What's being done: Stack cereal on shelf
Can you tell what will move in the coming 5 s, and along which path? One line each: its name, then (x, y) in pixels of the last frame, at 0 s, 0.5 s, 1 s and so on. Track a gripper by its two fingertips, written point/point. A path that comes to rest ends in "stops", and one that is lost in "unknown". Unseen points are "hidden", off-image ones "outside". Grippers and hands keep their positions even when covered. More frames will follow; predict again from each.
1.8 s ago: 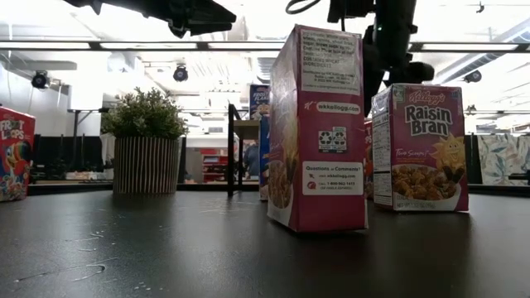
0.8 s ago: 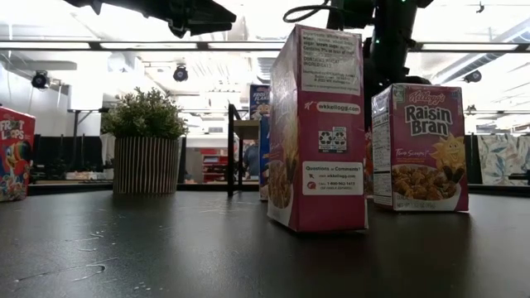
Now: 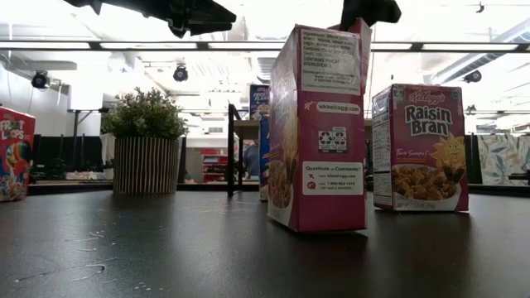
red cereal box: (346, 60) (351, 82) (350, 95) (350, 98) (350, 98) (351, 98) (353, 101) (355, 103) stops
right gripper: (343, 31)/(349, 33) (348, 58)/(355, 60) (346, 74)/(356, 75) (340, 70)/(353, 72) (342, 55)/(351, 56) (352, 83)/(359, 84) (355, 97)/(361, 97) (355, 99)/(362, 99) stops

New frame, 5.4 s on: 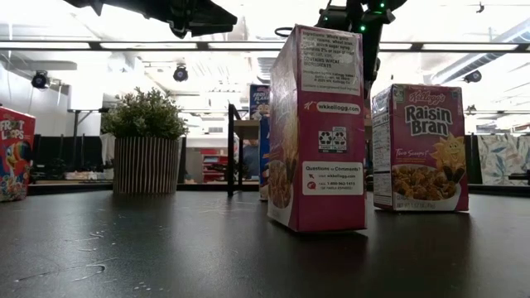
blue Frosted Flakes box: (285, 158) (285, 158) (285, 158) (285, 158) (285, 158) (285, 158) (285, 158) (285, 158) (285, 158) (285, 158) (282, 144)
left gripper: (238, 20)/(234, 29) (238, 20)/(234, 29) (238, 21)/(234, 31) (246, 28)/(245, 41) (264, 52)/(262, 67) (284, 90)/(277, 103) (290, 102)/(280, 114) (289, 108)/(280, 119) (289, 121)/(281, 129) (288, 126)/(282, 131) (284, 115)/(280, 117)
right gripper: (359, 100)/(366, 99) (360, 101)/(367, 100) (353, 70)/(360, 71) (335, 44)/(341, 47) (332, 53)/(338, 59) (333, 73)/(338, 79) (333, 78)/(338, 84) stops

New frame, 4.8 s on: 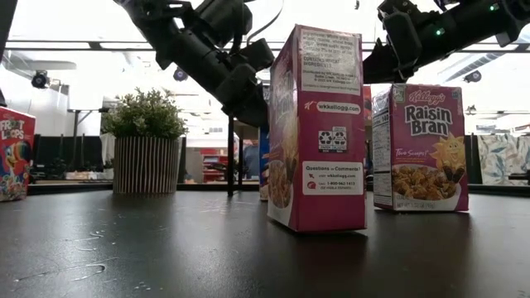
blue Frosted Flakes box: (285, 158) (278, 128) (273, 108) (267, 87) (269, 96) (268, 97) stops
left gripper: (287, 129)/(283, 132) (280, 99)/(275, 102) (272, 82)/(267, 84) (264, 65)/(260, 66) (269, 75)/(264, 76) (267, 73)/(261, 75) (268, 64)/(264, 65) (269, 67)/(265, 67) (267, 72)/(264, 73) (266, 64)/(263, 65) (259, 80)/(256, 81)

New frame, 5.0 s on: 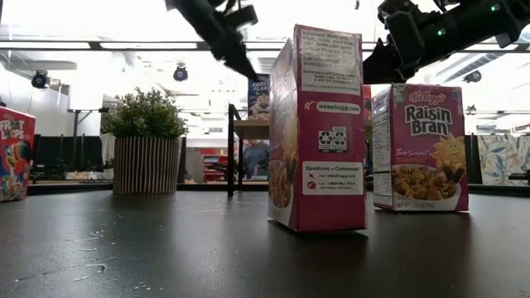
left gripper: (259, 80)/(256, 81) (257, 86)/(253, 88) (260, 65)/(256, 67) (264, 44)/(259, 46) (267, 22)/(263, 25) (232, 11)/(227, 16) (204, 2)/(198, 9) outside outside outside outside
right gripper: (334, 82)/(339, 87) (334, 82)/(339, 87) (341, 58)/(356, 72) (349, 34)/(374, 57) (357, 11)/(392, 41) (385, 14)/(409, 41) (401, 19)/(417, 42) (371, 33)/(386, 48) (347, 48)/(361, 55) (342, 65)/(357, 70) (337, 81)/(353, 84)

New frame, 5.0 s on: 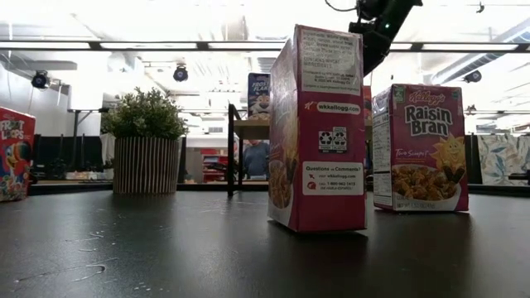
right gripper: (337, 81)/(353, 84) (341, 81)/(354, 84) (345, 81)/(356, 83) (349, 81)/(358, 83) (339, 77)/(347, 79) (328, 73)/(336, 75) (321, 71)/(329, 72) (318, 72)/(326, 74) (315, 76)/(324, 78) (331, 78)/(346, 80) (325, 79)/(341, 81)

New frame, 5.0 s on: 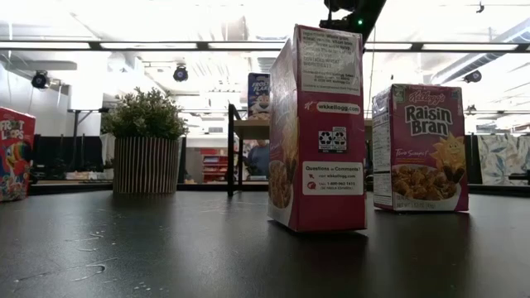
purple Raisin Bran box: (420, 147) (420, 147) (420, 147) (420, 147) (420, 147) (420, 147) (420, 143) (402, 93) (378, 68) (359, 77) (355, 90)
right gripper: (325, 79)/(341, 81) (325, 79)/(341, 81) (335, 49)/(354, 54) (361, 27)/(368, 43) (381, 42)/(388, 63) (389, 62)/(422, 93) (393, 72)/(432, 110) (382, 41)/(405, 68) (367, 31)/(381, 46) (357, 54)/(367, 60) (355, 72)/(364, 77)

